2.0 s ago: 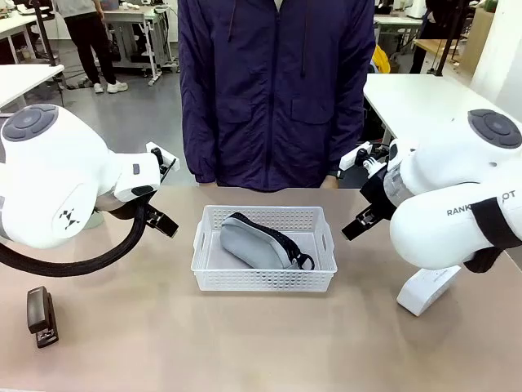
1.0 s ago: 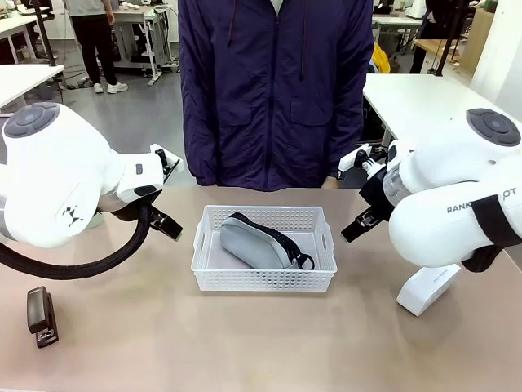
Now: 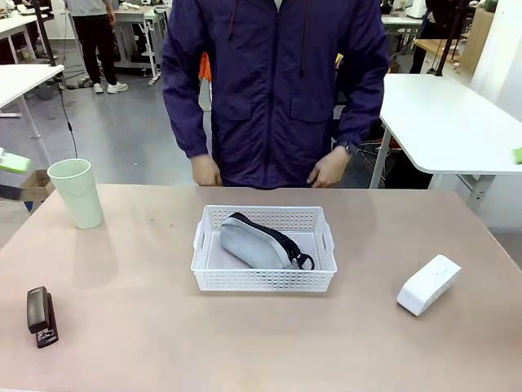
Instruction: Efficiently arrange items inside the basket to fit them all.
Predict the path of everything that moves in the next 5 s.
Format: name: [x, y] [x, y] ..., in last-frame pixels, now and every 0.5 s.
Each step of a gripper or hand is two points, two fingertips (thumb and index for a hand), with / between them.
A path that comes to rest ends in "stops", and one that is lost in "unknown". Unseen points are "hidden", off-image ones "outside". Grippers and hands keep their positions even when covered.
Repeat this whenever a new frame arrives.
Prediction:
grey zippered pouch: [262, 243] [262, 243] [263, 242] [292, 233] [302, 238] stops
hand on the left: [220, 183]/[215, 192] [238, 195]/[230, 212] [247, 209]/[245, 222] [287, 181]/[282, 199] [299, 197]/[293, 214] [281, 178]/[281, 189] [235, 183]/[232, 193] [202, 191]/[196, 203] [201, 192]/[196, 204] [206, 189]/[200, 200] [213, 187]/[208, 198]
hand on the right: [308, 181]/[313, 189] [275, 213]/[293, 237] [263, 229]/[289, 253] [284, 212]/[288, 236] [293, 230]/[296, 255] [293, 195]/[300, 214] [300, 187]/[307, 201] [305, 189]/[311, 200] [302, 189]/[309, 200] [301, 188]/[308, 199] [305, 188]/[312, 199]
robot's left gripper: [35, 171]/[31, 194] outside outside stops
robot's right gripper: outside/[507, 160] outside outside outside outside outside [489, 254]/[438, 247] [488, 261]/[435, 255] [485, 264]/[431, 259] [480, 272]/[431, 270] [476, 260]/[461, 284]

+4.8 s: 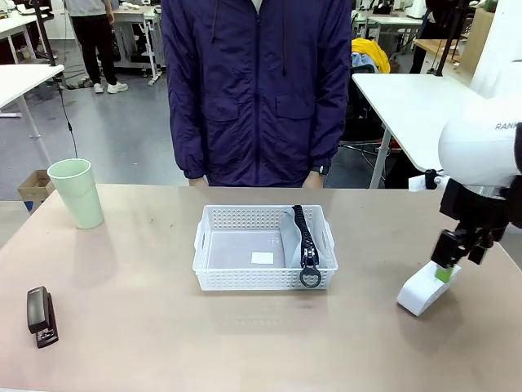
white rectangular speaker: [428, 285] [428, 285] [428, 285] [428, 285] [428, 285] [428, 285] [428, 285] [428, 285] [428, 284] [424, 280] [432, 274]
hand on the left: [208, 187]/[203, 198] [220, 187]/[214, 198] [232, 187]/[225, 198] [231, 187]/[225, 198] [228, 185]/[222, 196] [224, 188]/[219, 199] stops
hand on the right: [300, 188]/[308, 198] [312, 188]/[320, 199] [325, 189]/[332, 199] [323, 188]/[330, 199] [316, 188]/[324, 199] [316, 188]/[323, 199] [319, 189]/[326, 200] stops
robot's right gripper: [475, 264]/[444, 279] [471, 259]/[486, 290] [449, 262]/[495, 290] [448, 266]/[497, 294] [434, 255]/[480, 282] [424, 251]/[468, 278] [410, 262]/[451, 287] [406, 277]/[446, 300] [414, 281]/[435, 294] [414, 282]/[437, 295] [416, 280]/[439, 294]

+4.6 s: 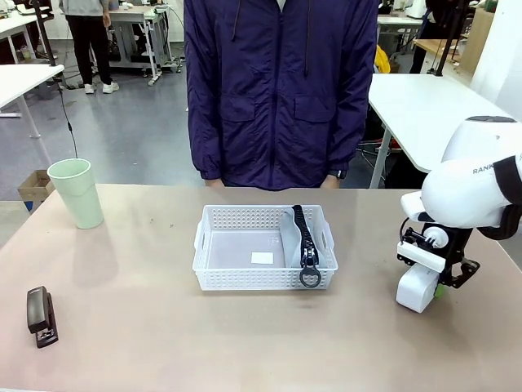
white rectangular speaker: [424, 280] [434, 272] [469, 253] [428, 244] [387, 235] [328, 229] [260, 227] [256, 226] [250, 233] [252, 238] [253, 242]
robot's right gripper: [414, 282]/[437, 295] [421, 277]/[445, 291] [463, 256]/[482, 277] [459, 259]/[478, 279] [432, 246]/[447, 265] [322, 234]/[320, 249] [263, 228]/[251, 241] [267, 227]/[257, 242] [257, 234]/[248, 247] [260, 244]/[252, 256] [262, 240]/[252, 256]

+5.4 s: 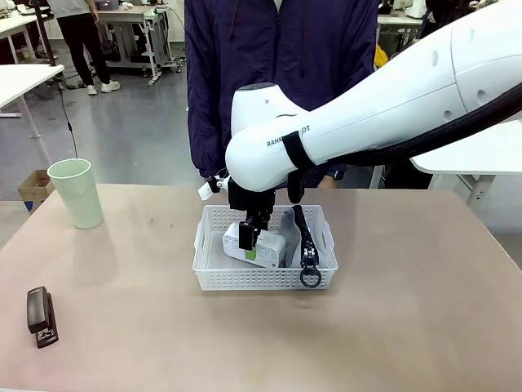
white rectangular speaker: [254, 245] [254, 245] [254, 245] [262, 244] [270, 243] [276, 242] stops
hand on the left: [225, 189]/[219, 201] [224, 188]/[219, 199] [239, 174]/[234, 182] [248, 186]/[245, 196] [257, 204]/[254, 219] [253, 198]/[253, 212] [228, 171]/[230, 179] [206, 191]/[200, 203] [197, 193]/[191, 205] [201, 193]/[195, 204] [208, 192]/[203, 203]
hand on the right: [316, 189]/[324, 200] [313, 188]/[321, 199] [284, 163]/[280, 175] [268, 174]/[270, 194] [255, 194]/[267, 224] [258, 189]/[267, 218] [283, 163]/[279, 176] [298, 188]/[305, 200] [300, 189]/[307, 200] stops
robot's left gripper: outside outside outside outside outside outside outside outside outside outside [1, 232]/outside
robot's right gripper: [264, 235]/[250, 257] [271, 204]/[253, 222] [350, 184]/[340, 177] [457, 210]/[465, 190] [513, 239]/outside [515, 253]/outside stops

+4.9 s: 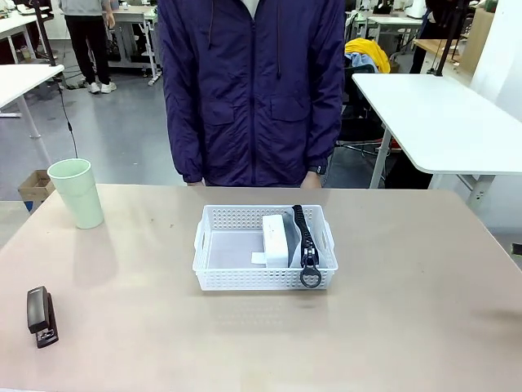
hand on the left: [205, 193]/[199, 204] [223, 187]/[218, 198] [226, 187]/[220, 198] stops
hand on the right: [299, 188]/[307, 199] [316, 188]/[324, 198] [319, 188]/[326, 199] stops
robot's left gripper: outside [32, 259]/outside [40, 257]/outside [48, 252]/[1, 260] [58, 264]/[11, 265] [65, 280]/[19, 281] [57, 289]/[9, 295] [66, 282]/[14, 299] [72, 276]/[22, 296] [53, 291]/outside [66, 299]/[13, 315]

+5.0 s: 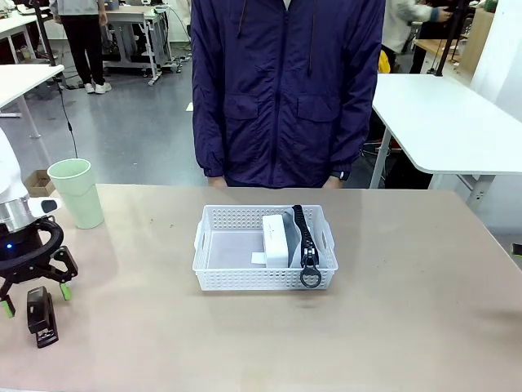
black stapler: [42, 316] [42, 316] [43, 317] [37, 303] [20, 265] [19, 238] [23, 223] [48, 221] [147, 217] [216, 225] [232, 237]
robot's left gripper: [66, 299]/[13, 315] [60, 309]/[37, 317] [52, 312]/[45, 315] [57, 310]/[37, 316] [39, 267]/[23, 274] [37, 208]/[33, 222] [37, 206]/[32, 220] [61, 205]/[56, 216] [170, 208]/[161, 208] [236, 226]/[229, 218] [249, 237]/[241, 229]

